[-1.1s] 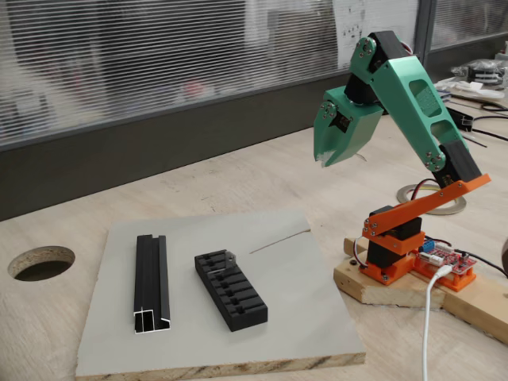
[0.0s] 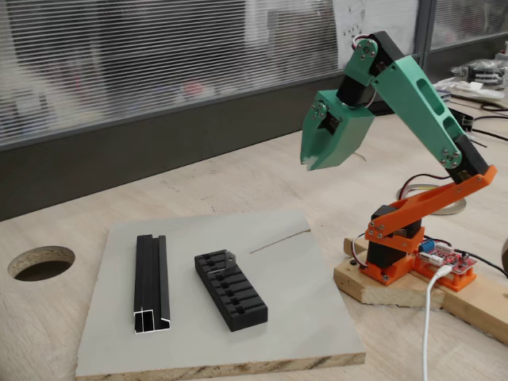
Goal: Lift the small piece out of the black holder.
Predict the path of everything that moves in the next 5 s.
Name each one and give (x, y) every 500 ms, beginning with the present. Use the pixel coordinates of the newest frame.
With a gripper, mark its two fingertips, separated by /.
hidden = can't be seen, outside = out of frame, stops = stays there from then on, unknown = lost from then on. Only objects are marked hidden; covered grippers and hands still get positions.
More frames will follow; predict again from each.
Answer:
gripper: (335, 184)/(332, 180) (299, 210)/(297, 207) (261, 229)/(260, 226) (272, 252)/(268, 241) (251, 270)/(246, 253) (252, 275)/(244, 259) (259, 278)/(250, 263) (260, 280)/(251, 265) (258, 274)/(249, 258) (257, 274)/(248, 258) (248, 273)/(239, 257)

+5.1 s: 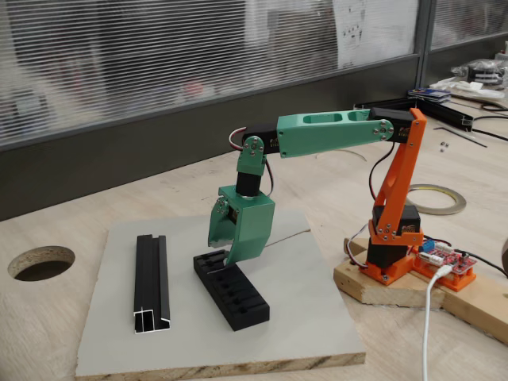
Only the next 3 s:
small metal bracket: (224, 264) (224, 264) (224, 264) (225, 266) (225, 269) (224, 233) (222, 174)
gripper: (248, 273)/(239, 257) (248, 273)/(239, 257) (250, 278)/(241, 262) (251, 279)/(242, 263) (250, 277)/(249, 275) (240, 253)/(239, 251) (237, 189)/(237, 187)

